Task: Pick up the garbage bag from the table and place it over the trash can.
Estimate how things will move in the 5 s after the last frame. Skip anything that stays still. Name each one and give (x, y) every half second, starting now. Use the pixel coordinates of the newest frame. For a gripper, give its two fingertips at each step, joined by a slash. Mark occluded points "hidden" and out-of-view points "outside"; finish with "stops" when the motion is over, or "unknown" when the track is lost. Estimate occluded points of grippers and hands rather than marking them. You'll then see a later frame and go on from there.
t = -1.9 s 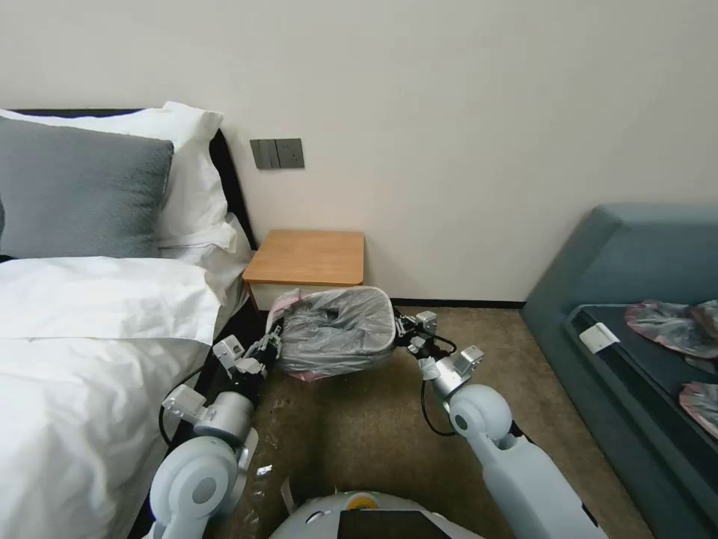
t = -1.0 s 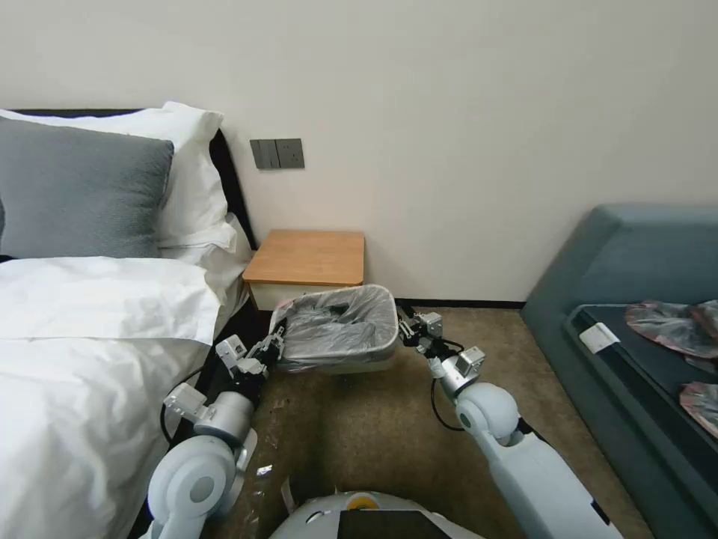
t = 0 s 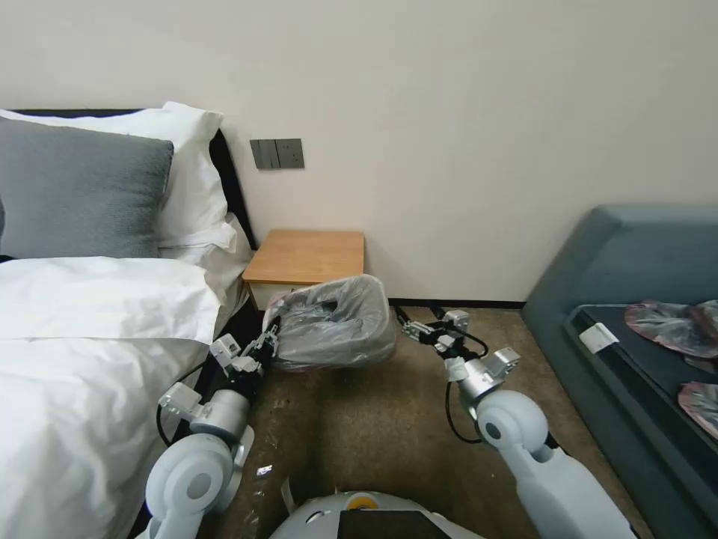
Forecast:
green trash can with white rim: (331, 325) (337, 331) (342, 337) (345, 341) (345, 339) (344, 338) (347, 337) (349, 336) (347, 335) (345, 336) (340, 340)
translucent gray garbage bag: (330, 323) (335, 330) (341, 336) (344, 339) (344, 338) (343, 336) (345, 334) (348, 332) (346, 332) (344, 333) (339, 337)
robot's left gripper: (276, 319)/(278, 318) (274, 319)/(277, 318) (290, 318)/(292, 317) (298, 318)/(301, 318) (294, 316)/(297, 316) (294, 314)/(297, 314) (298, 311)/(302, 311) (300, 310)/(303, 310) (299, 309)/(303, 309) (296, 315)/(299, 315) (294, 321)/(297, 321)
robot's right gripper: (427, 302)/(395, 306) (446, 280)/(413, 283) (392, 272)/(363, 301) (332, 322)/(325, 337) (326, 333)/(326, 333) (330, 331)/(330, 331) (329, 328)/(329, 328) (327, 328)/(327, 329) (327, 330)/(327, 331) (324, 325)/(324, 325) (323, 322)/(323, 322)

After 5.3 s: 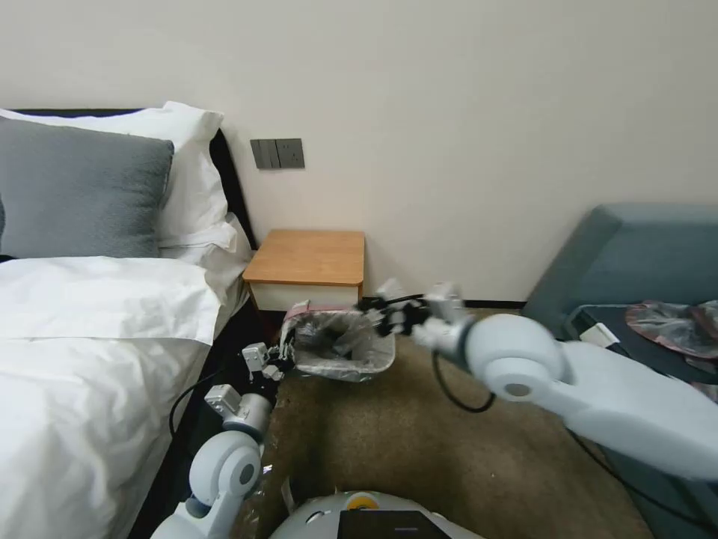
green trash can with white rim: (338, 344) (330, 360) (343, 378) (356, 395) (363, 406) stops
translucent gray garbage bag: (337, 341) (329, 357) (342, 372) (355, 387) (363, 397) (361, 399) stops
robot's left gripper: (291, 327)/(294, 326) (285, 349)/(288, 348) (294, 357)/(297, 356) (314, 377)/(317, 376) (320, 385)/(322, 385) (317, 385)/(321, 384) (307, 386)/(329, 381) (298, 385)/(330, 377) (288, 376)/(320, 367) (262, 346)/(298, 340) (246, 344)/(287, 345)
robot's right gripper: (335, 316)/(333, 318) (415, 291)/(392, 304) (466, 318)/(422, 327) (477, 323)/(429, 329) (481, 329)/(433, 333) (478, 331)/(430, 335) (481, 330)/(432, 334) (482, 330)/(433, 334) (482, 330)/(433, 333) (482, 331)/(433, 334) (501, 343)/(452, 341)

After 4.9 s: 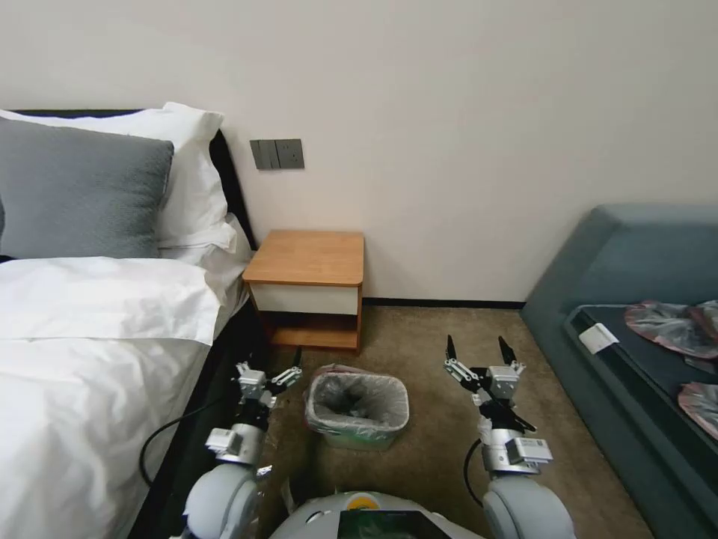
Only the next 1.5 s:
robot's left gripper: (258, 342)/(299, 346) (216, 363)/(260, 362) (230, 384)/(274, 384) (230, 384)/(274, 383)
robot's right gripper: (499, 339)/(450, 337) (519, 377)/(467, 373) (518, 393)/(467, 389) (518, 393)/(466, 388)

